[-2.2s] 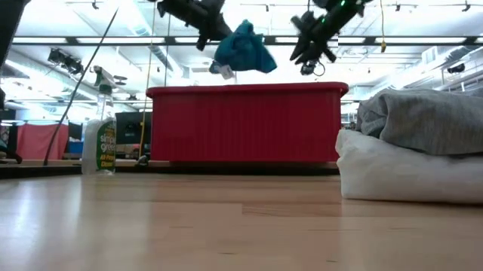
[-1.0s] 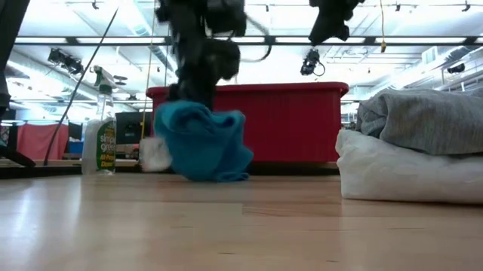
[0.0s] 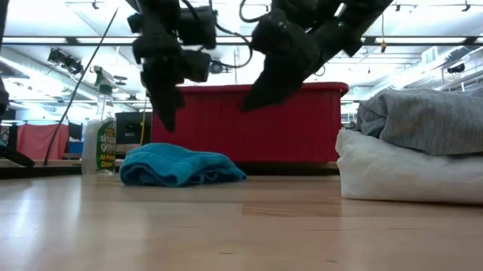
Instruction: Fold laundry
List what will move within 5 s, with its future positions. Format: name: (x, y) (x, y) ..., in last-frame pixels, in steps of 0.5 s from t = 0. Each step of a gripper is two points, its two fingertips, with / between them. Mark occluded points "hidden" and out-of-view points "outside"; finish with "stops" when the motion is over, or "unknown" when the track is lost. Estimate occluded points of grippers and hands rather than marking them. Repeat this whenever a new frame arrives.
teal shorts: (179, 166) (174, 169) (176, 168) (188, 156) (212, 127) (231, 105) (244, 94) (254, 74) (249, 66) (252, 74) (236, 106)
robot's left gripper: (170, 131)/(167, 121) (133, 159)/(110, 159) (139, 154)/(115, 158) (150, 151)/(130, 152) (159, 90)/(152, 90) (180, 64)/(180, 59) (165, 89)/(170, 85) (203, 73)/(209, 64) (229, 69)/(235, 63) (228, 61)/(228, 61) (219, 41)/(219, 40)
robot's right gripper: (240, 95)/(239, 100) (204, 135)/(200, 130) (199, 178)/(191, 163) (197, 173)/(197, 173) (216, 46)/(216, 47) (233, 18)/(233, 19) outside outside outside outside (257, 36)/(258, 37)

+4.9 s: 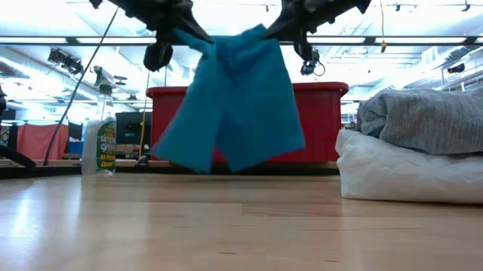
teal shorts: (233, 104) (237, 117) (230, 126) (233, 122) (231, 125) (239, 101) (253, 63) (253, 44) (235, 47) (232, 65) (227, 100)
robot's left gripper: (212, 45)/(212, 44) (223, 67)/(224, 65) (232, 73)/(233, 72) (231, 70)/(232, 69) (232, 71)/(233, 69) (224, 45)/(226, 41) outside (227, 18)/outside outside (230, 17)/(230, 16) (212, 109)/(212, 108)
robot's right gripper: (262, 30)/(262, 32) (230, 36)/(231, 40) (221, 63)/(228, 75) (225, 64)/(243, 74) (225, 66)/(231, 69) (235, 47)/(236, 48) outside outside outside (254, 14)/(254, 15) (258, 117)/(258, 119)

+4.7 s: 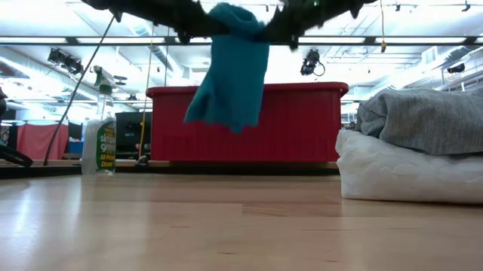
teal shorts: (231, 72) (225, 120) (220, 159) (218, 160) (216, 162) (209, 166) (203, 166) (205, 167) (230, 161) (269, 134) (348, 41)
robot's left gripper: (227, 30)/(227, 29) (197, 142)/(197, 140) (198, 160)/(199, 158) (210, 151)/(212, 149) (207, 154)/(215, 144) (197, 134)/(208, 119) (147, 147)/(164, 128) (146, 178)/(168, 165) (193, 184)/(202, 173) (240, 145)/(240, 143) (319, 20)/(319, 18)
robot's right gripper: (254, 36)/(255, 37) (254, 137)/(255, 140) (249, 148)/(254, 154) (228, 112)/(235, 128) (238, 155)/(244, 159) (236, 168)/(240, 172) (241, 123)/(246, 130) (227, 147)/(243, 165) (217, 174)/(229, 185) (250, 145)/(253, 150) (344, 44)/(345, 51)

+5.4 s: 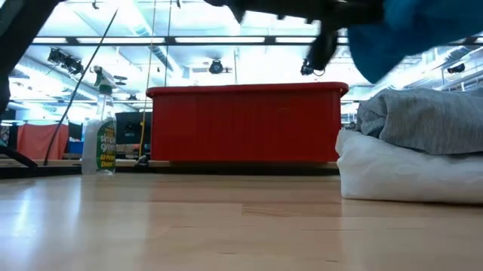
teal shorts: (425, 23) (464, 81) (455, 75) (448, 82) (452, 94) (450, 90) stops
robot's left gripper: (401, 2)/outside (411, 97)/(425, 76) (374, 37)/outside (329, 44)/(340, 14) (276, 36)/(283, 20) (235, 74)/(244, 65) (239, 95)/(246, 87) (241, 134)/(250, 127) (243, 163)/(250, 160) (251, 163)/(252, 163) (253, 78)/(253, 78)
robot's right gripper: (431, 25)/(428, 33) outside/(471, 105) outside outside outside outside (333, 40)/(334, 52) (316, 46)/(316, 56) (298, 62)/(300, 68) (287, 61)/(289, 67) (292, 50)/(294, 57)

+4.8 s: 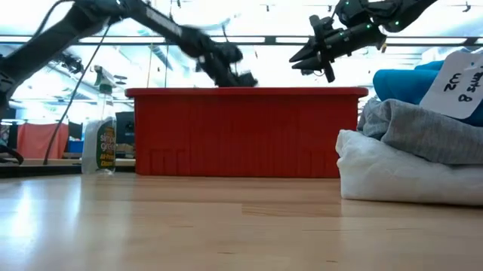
dark navy garment: (241, 109) (246, 60) (216, 94) (186, 129) (191, 151) (202, 166) (194, 167) (151, 173) (151, 173) (198, 175) (198, 175)
robot's left gripper: (254, 117)/(255, 117) (255, 13)/(255, 13) outside (221, 62)/(221, 61) (205, 102)/(208, 100) (206, 99)/(212, 90) (193, 168)/(195, 163) (117, 136)/(112, 123) (124, 136)/(129, 128) (100, 158)/(106, 152) (112, 166)/(119, 162)
robot's right gripper: (290, 56)/(292, 62) (296, 37)/(297, 44) (303, 9)/(302, 18) (287, 50)/(286, 60) (276, 80)/(280, 84) (273, 60)/(276, 66) (269, 64)/(273, 70) (258, 62)/(261, 67) (249, 154)/(253, 157) (314, 132)/(317, 138) (269, 99)/(274, 107)

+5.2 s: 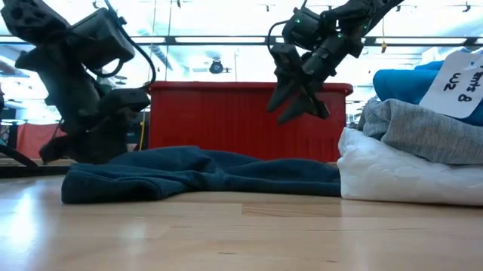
dark navy garment: (198, 175) (202, 175) (202, 175) (202, 175) (202, 175) (196, 172) (183, 165) (171, 157) (164, 159) (157, 162) (151, 163)
robot's left gripper: (114, 182)/(126, 175) (122, 176)/(138, 161) (126, 171)/(143, 155) (133, 196)/(142, 189) (137, 196)/(138, 195) (144, 179)/(144, 179) (171, 34)/(171, 34) (127, 113)/(127, 113) (118, 128)/(118, 128) stops
robot's right gripper: (268, 102)/(278, 115) (277, 125)/(294, 139) (274, 133)/(290, 147) (273, 133)/(289, 147) (255, 151)/(268, 162) (248, 155)/(249, 156) (247, 43)/(247, 43) (269, 139)/(270, 141) (261, 119)/(269, 133) (255, 141)/(270, 159) (230, 144)/(234, 151)

